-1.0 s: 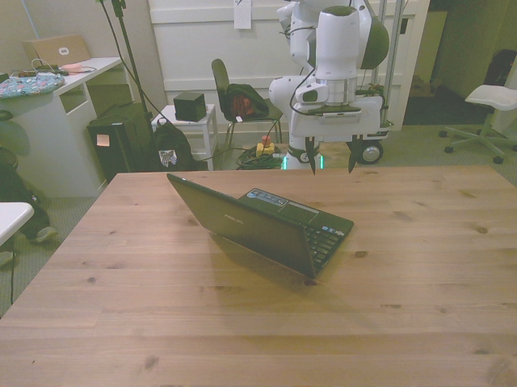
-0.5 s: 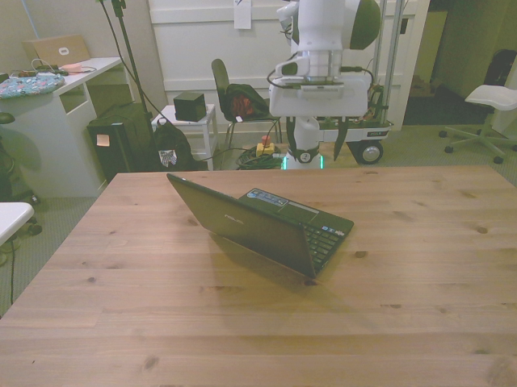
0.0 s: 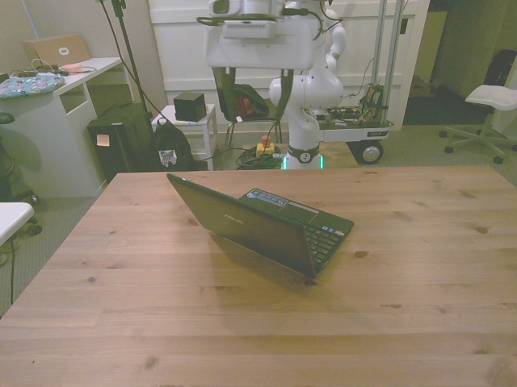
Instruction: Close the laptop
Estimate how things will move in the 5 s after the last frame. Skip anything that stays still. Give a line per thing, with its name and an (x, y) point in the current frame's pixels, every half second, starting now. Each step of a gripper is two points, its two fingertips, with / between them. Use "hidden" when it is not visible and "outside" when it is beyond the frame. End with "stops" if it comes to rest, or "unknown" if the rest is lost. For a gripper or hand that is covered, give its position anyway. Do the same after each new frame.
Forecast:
robot gripper: (233, 123)/(278, 121) (157, 120)/(199, 126) (117, 160)/(150, 170) (145, 193)/(181, 203) (186, 216)/(226, 225) (193, 212)/(232, 222) (187, 210)/(223, 222) (195, 211)/(218, 219) (203, 212)/(212, 214) (215, 211)/(217, 212) (234, 212)/(237, 213)

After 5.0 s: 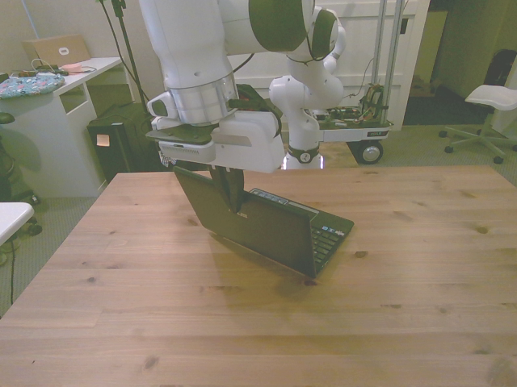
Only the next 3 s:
black laptop: (263, 222) (268, 218) (272, 215) (277, 212) (279, 212) (281, 220) (280, 230)
robot gripper: (234, 212)/(237, 213) (252, 210)/(254, 211) (268, 211)/(270, 212) (288, 209)/(291, 210) (315, 207)/(317, 208) (318, 204)/(321, 205) (314, 211)/(317, 212)

